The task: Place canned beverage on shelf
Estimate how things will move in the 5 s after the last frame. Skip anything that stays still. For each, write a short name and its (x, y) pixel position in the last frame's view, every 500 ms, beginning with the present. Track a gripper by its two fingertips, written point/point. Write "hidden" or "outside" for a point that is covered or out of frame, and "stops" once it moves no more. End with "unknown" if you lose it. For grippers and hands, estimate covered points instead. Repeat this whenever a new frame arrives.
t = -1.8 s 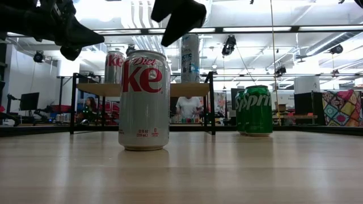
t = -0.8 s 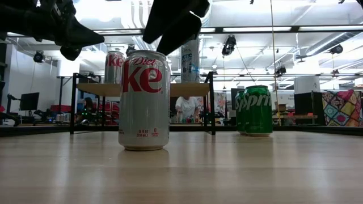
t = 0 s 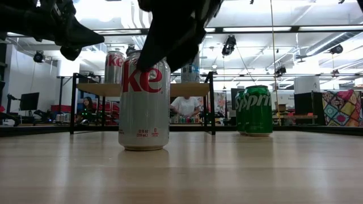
silver Diet Coke can: (145, 101) (145, 101) (143, 96) (143, 54) (150, 55) (151, 56) (151, 60) (155, 66) (158, 69) (153, 68) (147, 64)
robot's left gripper: (103, 40)/(103, 40) (104, 40)/(104, 40) (107, 42)/(107, 42) (111, 32)/(111, 32) (115, 24)/(115, 24) (120, 26)/(120, 26) (129, 39)/(129, 39) (133, 56)/(132, 56) (138, 64)/(133, 64) (146, 75)/(142, 75) (152, 74)/(149, 74)
robot's right gripper: (147, 67)/(155, 80) (144, 76)/(151, 85) (141, 67)/(146, 76) (143, 32)/(146, 40) (151, 33)/(152, 39) (154, 35)/(158, 42) (150, 39)/(156, 44) (156, 51)/(163, 53) (159, 55)/(166, 55) (153, 55)/(161, 55) (144, 43)/(154, 47)

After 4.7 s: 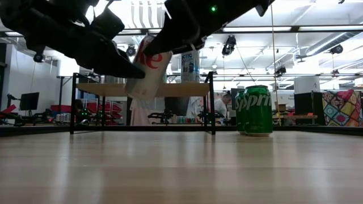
silver Diet Coke can: (149, 67) (146, 62) (143, 57) (136, 44) (127, 30) (119, 16) (118, 15) (126, 15) (136, 14) (146, 15) (151, 22)
robot's left gripper: (149, 76)/(145, 76) (152, 74)/(149, 74) (152, 70)/(149, 70) (147, 53)/(145, 48) (132, 34)/(129, 25) (128, 30)/(125, 20) (128, 32)/(126, 23) (136, 34)/(137, 24) (146, 30)/(148, 19) (153, 31)/(156, 21) (145, 28)/(147, 16)
robot's right gripper: (148, 51)/(157, 53) (144, 44)/(154, 47) (141, 38)/(152, 44) outside/(160, 8) outside outside/(145, 4) outside/(143, 5) outside/(142, 2) outside/(142, 3) outside/(141, 2) (136, 1)/(149, 9)

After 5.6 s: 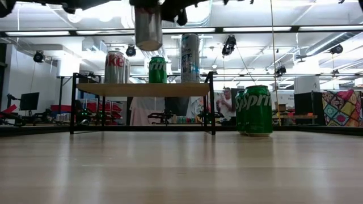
silver Diet Coke can: (149, 25) (126, 44) (121, 52) (129, 61) (133, 64) stops
robot's left gripper: outside (82, 2)/outside (72, 5)/outside (71, 5)/outside (71, 5)/outside (71, 4)/outside (80, 3)/outside (87, 6)/(92, 4) (89, 7)/(91, 6) stops
robot's right gripper: (132, 5)/(144, 15) (113, 24)/(126, 32) (109, 35)/(123, 43) (119, 49)/(134, 56) (120, 52)/(137, 57) (120, 42)/(138, 47) (122, 25)/(138, 29) (143, 35)/(145, 35) (150, 49)/(151, 49) (147, 48)/(147, 48) (148, 44)/(148, 44)

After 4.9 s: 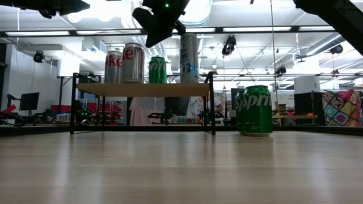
robot's right gripper: (148, 46)/(148, 46) (143, 35)/(143, 35) (140, 42)/(140, 42) (140, 46)/(140, 46) (142, 47)/(142, 47) (128, 32)/(128, 32) (126, 37)/(126, 37) (128, 41)/(128, 41) (128, 41)/(129, 41) (128, 44)/(128, 44) (129, 40)/(129, 40)

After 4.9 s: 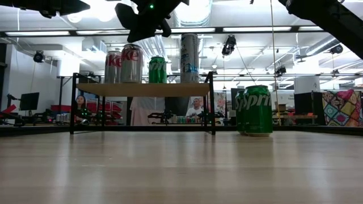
robot's left gripper: (90, 8)/(90, 8) (90, 8)/(90, 8) (90, 8)/(90, 8) (90, 7)/(90, 7) (99, 8)/(99, 8) (124, 15)/(124, 15) (132, 39)/(132, 39) (130, 47)/(130, 47) (134, 53)/(134, 53) (139, 57)/(139, 57) (139, 59)/(139, 59)
robot's right gripper: (129, 41)/(129, 41) (141, 39)/(141, 39) (138, 45)/(138, 45) (132, 43)/(132, 43) (150, 30)/(150, 30) (180, 26)/(180, 26) (192, 1)/(192, 1) (199, 2)/(199, 2) (198, 11)/(198, 11) (199, 16)/(199, 16) (199, 18)/(199, 18)

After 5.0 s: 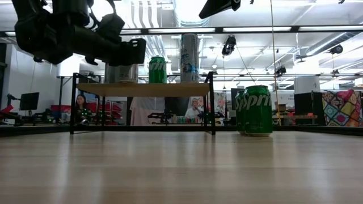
robot's left gripper: (139, 59)/(139, 59) (138, 59)/(138, 59) (134, 61)/(134, 61) (130, 48)/(130, 48) (115, 16)/(115, 16) (96, 11)/(96, 11) outside outside outside outside outside
robot's right gripper: (199, 18)/(199, 18) (198, 17)/(198, 17) (198, 16)/(198, 16) (181, 13)/(181, 13) (151, 16)/(151, 16) (136, 20)/(136, 20) (136, 33)/(137, 33) (140, 37)/(140, 37) (145, 41)/(145, 41) (140, 34)/(141, 34) (129, 19)/(129, 19)

